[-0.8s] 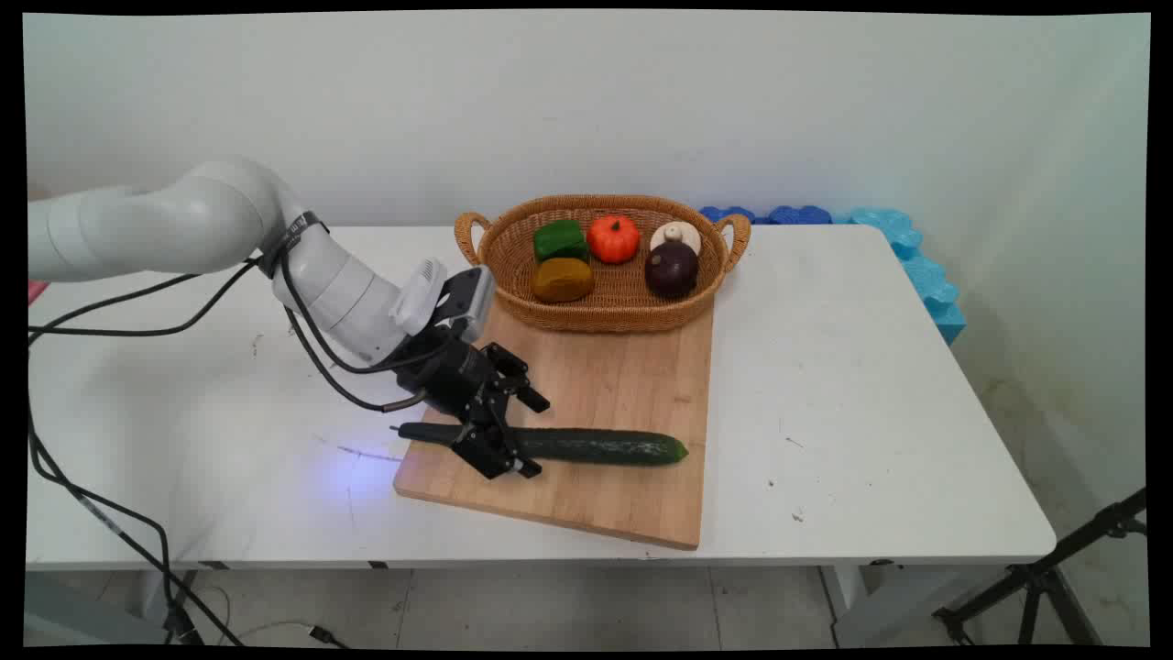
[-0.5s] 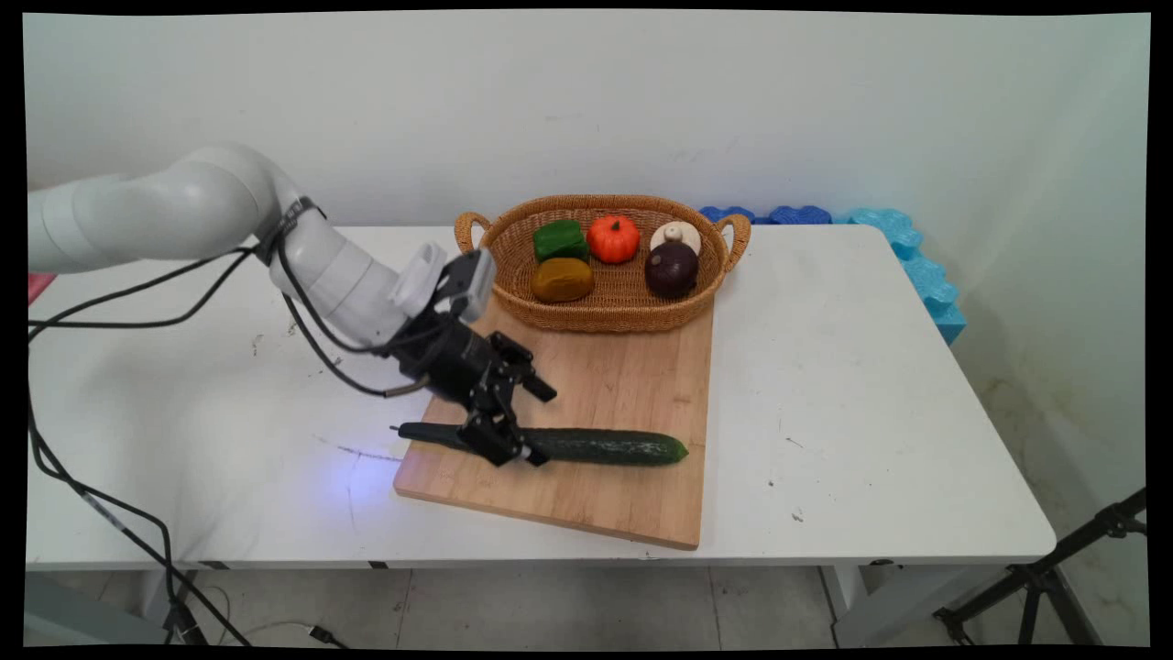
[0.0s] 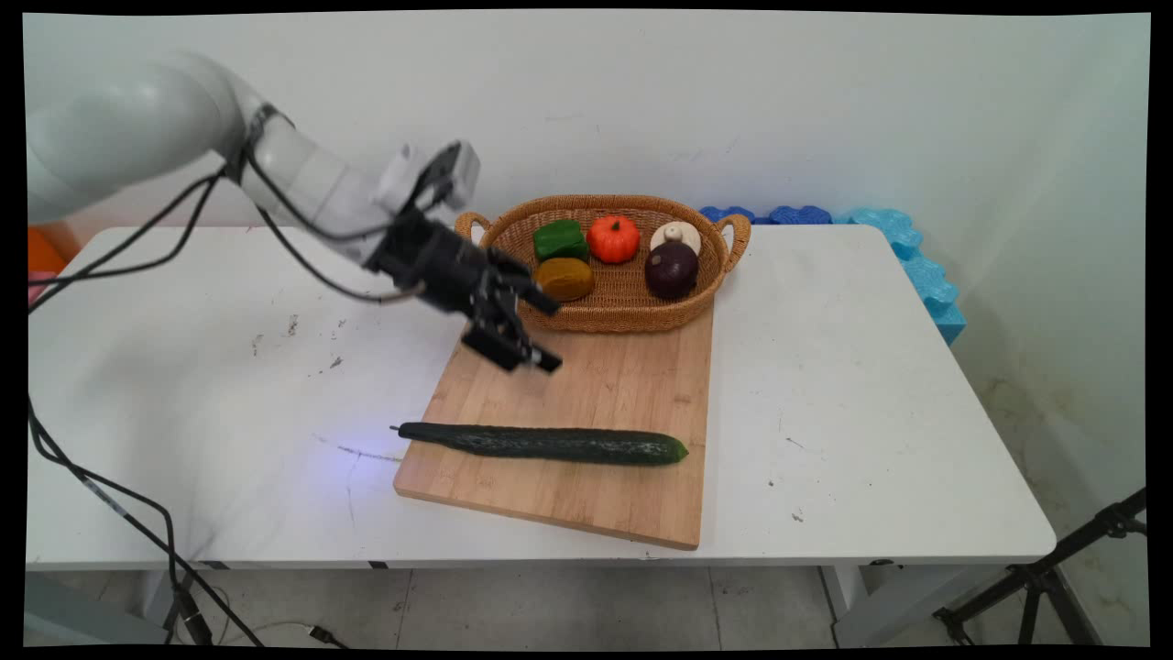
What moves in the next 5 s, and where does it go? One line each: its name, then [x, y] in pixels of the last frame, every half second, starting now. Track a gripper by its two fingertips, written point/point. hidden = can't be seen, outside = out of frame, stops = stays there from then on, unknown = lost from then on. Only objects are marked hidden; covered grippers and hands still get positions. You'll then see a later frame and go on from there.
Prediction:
brown potato: [563, 279] [563, 279] [563, 279] [563, 279] [563, 279] [566, 282] [572, 281] [580, 249] [596, 231] [611, 257] [613, 313]
black robot gripper: [554, 367]/[555, 308] [548, 283]/[541, 238] [555, 269]/[548, 233] [558, 277]/[548, 241] [560, 285]/[548, 248] [565, 291]/[552, 257] [573, 286]/[560, 260] [583, 251]/[570, 228] [599, 233]/[587, 208] [611, 262]/[602, 232] [611, 321]/[606, 287]

